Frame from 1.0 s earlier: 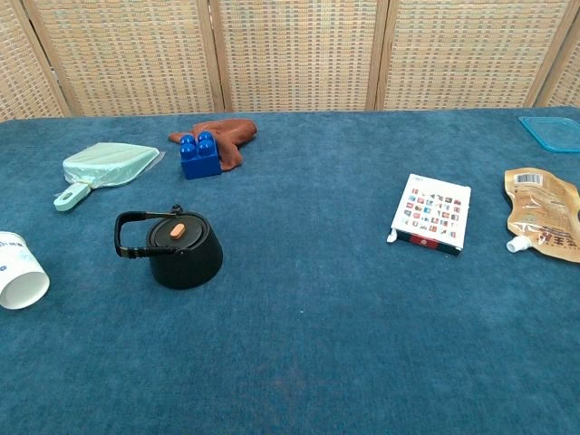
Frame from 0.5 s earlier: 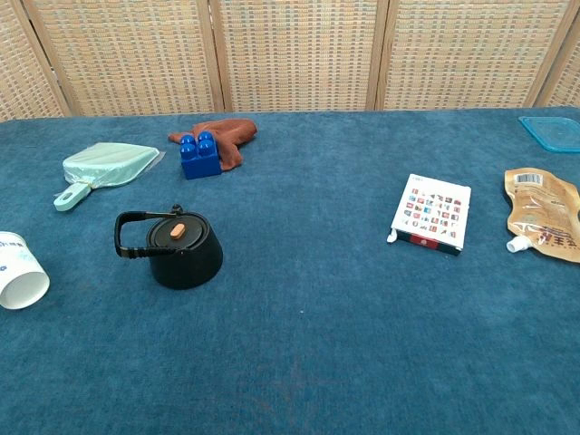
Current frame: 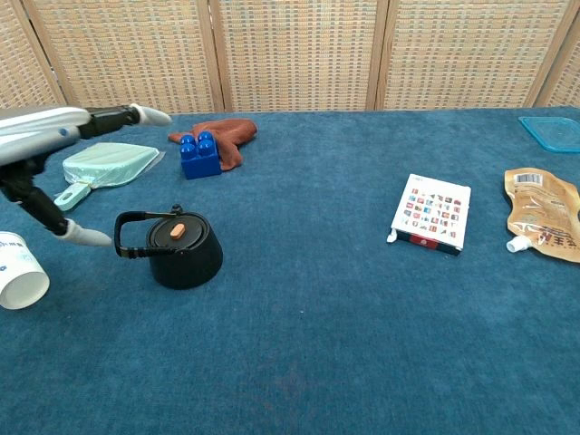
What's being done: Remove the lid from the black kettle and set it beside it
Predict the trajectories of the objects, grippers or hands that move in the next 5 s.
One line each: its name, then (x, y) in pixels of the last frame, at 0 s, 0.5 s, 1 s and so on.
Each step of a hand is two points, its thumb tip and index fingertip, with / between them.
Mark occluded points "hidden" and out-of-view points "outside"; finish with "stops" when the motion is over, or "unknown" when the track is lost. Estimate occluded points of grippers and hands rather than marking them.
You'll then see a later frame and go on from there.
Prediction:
black kettle: (180, 247) (179, 246) (171, 242) (159, 237) stops
black lid with orange knob: (179, 233) (177, 232) (169, 229) (155, 227) stops
five-fingered robot hand: (111, 241)/(170, 121) (166, 259)/(215, 157) (129, 240)/(167, 147) (87, 206)/(121, 118) (86, 194)/(123, 107) (121, 213)/(134, 175) (144, 223)/(150, 197) (154, 225)/(155, 211) (157, 223)/(156, 213) (156, 227)/(154, 216) (157, 228)/(156, 218)

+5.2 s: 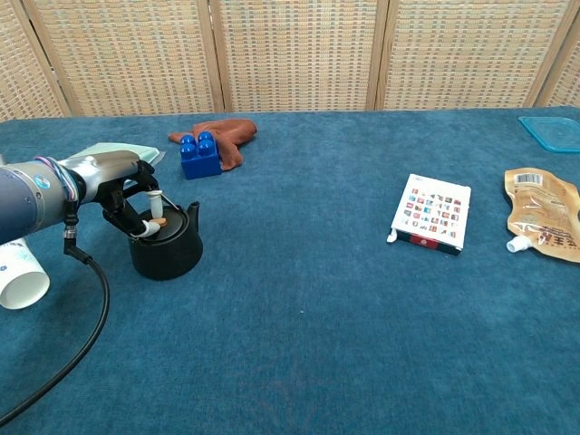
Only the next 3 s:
black lid with orange knob: (159, 225) (158, 225) (149, 191) (94, 165) (65, 199) (86, 230) (85, 232)
five-fingered robot hand: (159, 227)/(158, 218) (158, 228)/(155, 218) (148, 195)/(145, 183) (92, 169)/(88, 157) (63, 198)/(62, 187) (81, 210)/(92, 170) outside

